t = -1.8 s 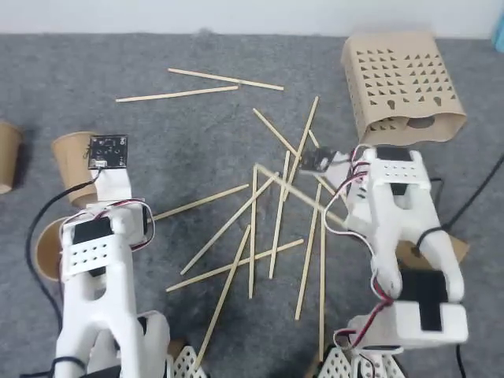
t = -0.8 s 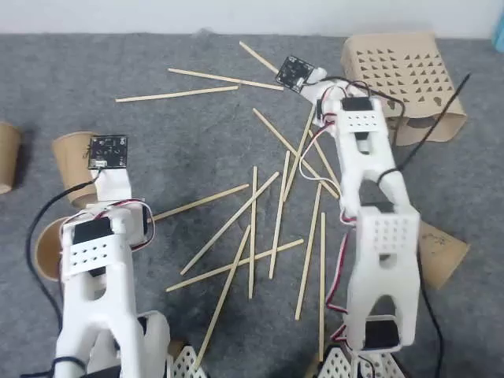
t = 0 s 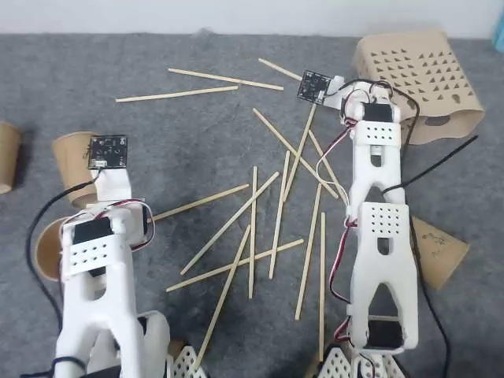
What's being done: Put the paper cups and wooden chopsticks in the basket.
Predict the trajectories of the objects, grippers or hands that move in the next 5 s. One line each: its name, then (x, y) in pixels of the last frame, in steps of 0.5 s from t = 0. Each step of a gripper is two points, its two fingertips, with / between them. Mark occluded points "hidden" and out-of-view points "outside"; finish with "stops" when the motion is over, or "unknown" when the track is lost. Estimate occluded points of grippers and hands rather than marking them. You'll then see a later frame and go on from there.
wooden chopstick: (312, 83) (310, 92) (310, 92) (310, 92) (305, 106) (305, 106) (299, 111) (293, 116) (300, 120) (299, 120) (285, 145)
wooden chopstick: (295, 153) (295, 153) (295, 153) (295, 153) (295, 153) (295, 153) (295, 153) (295, 153) (285, 168) (285, 168) (305, 185)
wooden chopstick: (301, 148) (301, 148) (301, 148) (301, 148) (299, 163) (297, 165) (299, 178) (301, 191) (293, 227) (292, 227) (286, 233)
wooden chopstick: (337, 184) (337, 184) (337, 184) (337, 184) (337, 184) (335, 185) (335, 185) (335, 185) (335, 185) (336, 187) (319, 206)
wooden chopstick: (280, 214) (280, 214) (280, 214) (280, 214) (280, 214) (280, 214) (280, 214) (280, 214) (275, 232) (275, 232) (278, 228)
wooden chopstick: (309, 250) (309, 250) (309, 250) (309, 250) (309, 250) (309, 250) (309, 250) (309, 250) (306, 257) (306, 257) (303, 259)
right gripper: (354, 108)/(358, 102) (337, 123)/(346, 110) (351, 113)/(359, 115) (351, 126)/(358, 126) (330, 130)/(337, 130) (323, 128)/(330, 128) (313, 132)/(321, 132) (304, 135)/(311, 135) (279, 154)/(286, 153) (302, 134)/(310, 136) (285, 150)/(292, 150)

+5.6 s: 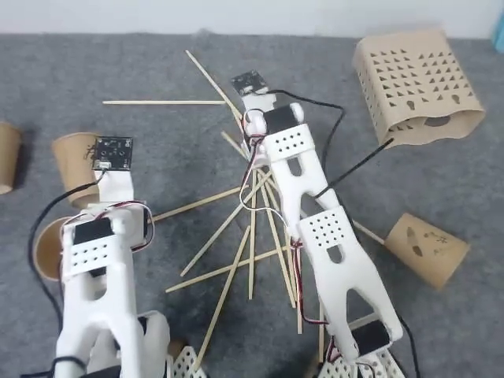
wooden chopstick: (268, 174) (264, 172) (264, 172) (263, 175) (263, 178) (260, 180) (257, 181) (254, 183) (245, 200) stops
wooden chopstick: (220, 91) (220, 91) (220, 91) (230, 104) (240, 117) (230, 129) (219, 141) (209, 153) (192, 148) (221, 132) (222, 147)
wooden chopstick: (164, 102) (164, 102) (164, 102) (164, 102) (164, 102) (162, 105) (160, 108) (157, 110) (157, 110) (157, 110) (151, 122)
wooden chopstick: (328, 206) (328, 206) (331, 205) (330, 206) (329, 206) (327, 206) (325, 206) (323, 206) (319, 187) stops
wooden chopstick: (278, 240) (276, 240) (276, 240) (276, 240) (275, 240) (273, 239) (271, 238) (269, 236) (248, 261) stops
wooden chopstick: (282, 224) (278, 220) (278, 220) (274, 212) (269, 203) (267, 206) (265, 209) (262, 213) (246, 232) (242, 230) (243, 230)
wooden chopstick: (253, 232) (253, 232) (253, 232) (253, 232) (253, 232) (253, 232) (253, 233) (253, 233) (241, 246) stops
wooden chopstick: (227, 223) (226, 223) (226, 223) (226, 223) (226, 224) (220, 229) (214, 234) (208, 239) (199, 252) stops
wooden chopstick: (187, 206) (187, 206) (187, 206) (187, 206) (187, 206) (186, 207) (185, 208) (184, 209) (178, 216) stops
wooden chopstick: (221, 299) (221, 299) (221, 299) (221, 299) (221, 299) (221, 299) (221, 299) (221, 299) (214, 306) stops
right gripper: (263, 169)/(270, 166) (250, 154)/(260, 154) (247, 153)/(260, 151) (250, 157)/(259, 155) (252, 161)/(259, 159) (254, 166)/(259, 163) (255, 172)/(260, 167) (257, 177)/(260, 171) (247, 176)/(250, 170) (267, 163)/(271, 158) (268, 173)/(271, 167)

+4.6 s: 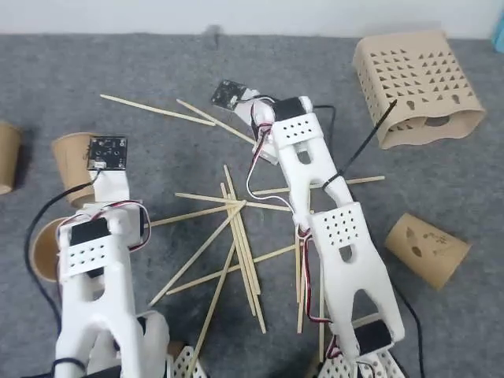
beige perforated basket: (417, 88) (417, 88) (417, 88) (417, 88) (417, 88) (417, 88) (417, 88) (417, 88) (417, 88) (417, 88) (392, 97)
wooden chopstick: (244, 203) (244, 203) (245, 209) (245, 218) stops
wooden chopstick: (229, 128) (220, 152) (212, 170) (206, 185) (209, 182) (212, 176) stops
wooden chopstick: (157, 110) (150, 125) (144, 132) (140, 134) stops
wooden chopstick: (246, 264) (247, 264) (251, 262) (257, 260) stops
wooden chopstick: (242, 228) (243, 230) (246, 232) (252, 234) stops
wooden chopstick: (176, 218) (176, 218) (176, 221) (175, 227) stops
right gripper: (272, 161)/(276, 155) (266, 176)/(269, 170) (259, 190)/(261, 184) (251, 204)/(253, 198) (252, 206)/(260, 195) (316, 203)/(334, 194) (362, 188)/(386, 184) (372, 162)/(397, 162) (378, 146)/(396, 147) (381, 137)/(389, 138) (348, 142)/(356, 142)

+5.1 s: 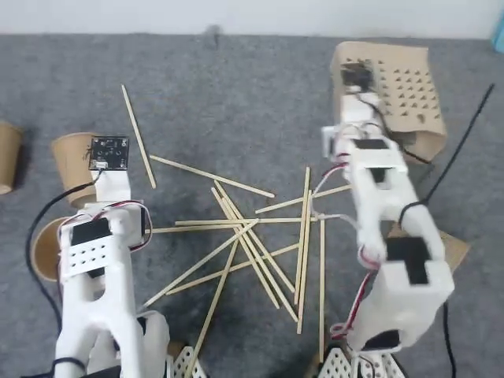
beige perforated basket: (387, 99) (290, 109) (276, 107) (270, 109) (269, 109) (266, 109) (264, 109) (259, 112) (252, 119) (246, 126) (244, 127)
right gripper: (342, 143)/(349, 143) (255, 154)/(262, 152) (247, 158)/(254, 154) (237, 182)/(258, 173) (280, 211)/(302, 200) (296, 196)/(314, 188) (301, 171)/(316, 166) (306, 156)/(317, 153) (309, 150)/(316, 149) (306, 135)/(313, 135) (306, 118)/(313, 119)

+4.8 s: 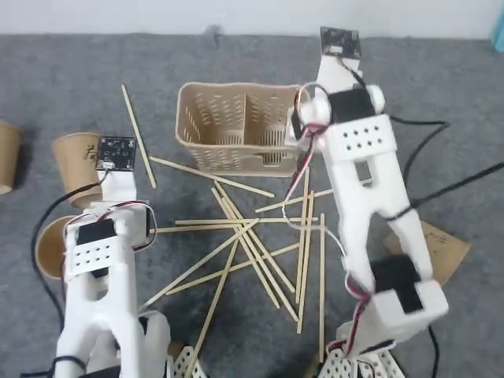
beige perforated basket: (243, 130) (247, 124) (248, 121) (241, 124) (241, 131) (244, 138) (256, 146) (267, 154) (263, 151) (260, 148) (257, 148)
wooden chopstick: (212, 176) (211, 177) (211, 177) (211, 188) (213, 186) (215, 185) (212, 190) (210, 195) stops
wooden chopstick: (320, 195) (320, 195) (320, 195) (320, 195) (320, 195) (320, 196) (322, 202) (324, 208) stops
wooden chopstick: (302, 235) (302, 235) (302, 235) (302, 235) (304, 234) (305, 235) (308, 242) (310, 250) stops
wooden chopstick: (254, 235) (254, 235) (254, 235) (260, 245) stops
right gripper: (305, 126)/(312, 127) (308, 107)/(315, 108) (307, 102)/(314, 104) (296, 99)/(303, 101) (300, 119)/(307, 120) (305, 136)/(312, 137) (316, 139)/(323, 139) (327, 142)/(334, 141) (324, 137)/(331, 137) (320, 133)/(327, 134) (316, 132)/(328, 135)

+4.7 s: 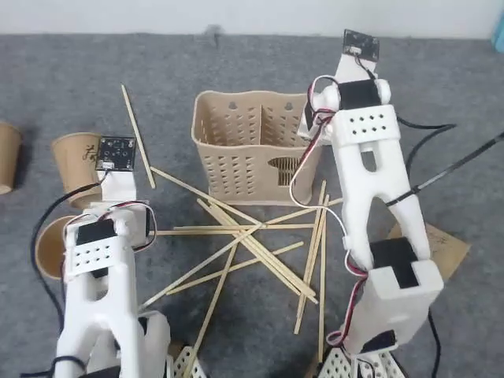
brown paper cup: (428, 250) (428, 250) (428, 250) (428, 250) (428, 250) (425, 240) (425, 229) (437, 235) (441, 241) (433, 246) (428, 247)
right gripper: (319, 131)/(326, 132) (314, 134)/(329, 137) (334, 147)/(355, 153) (393, 195)/(414, 208) (431, 246)/(449, 265) (433, 251)/(445, 266) (432, 248)/(438, 255) (433, 248)/(439, 254) (434, 253)/(441, 257) (434, 261)/(442, 263) (433, 264)/(441, 264)

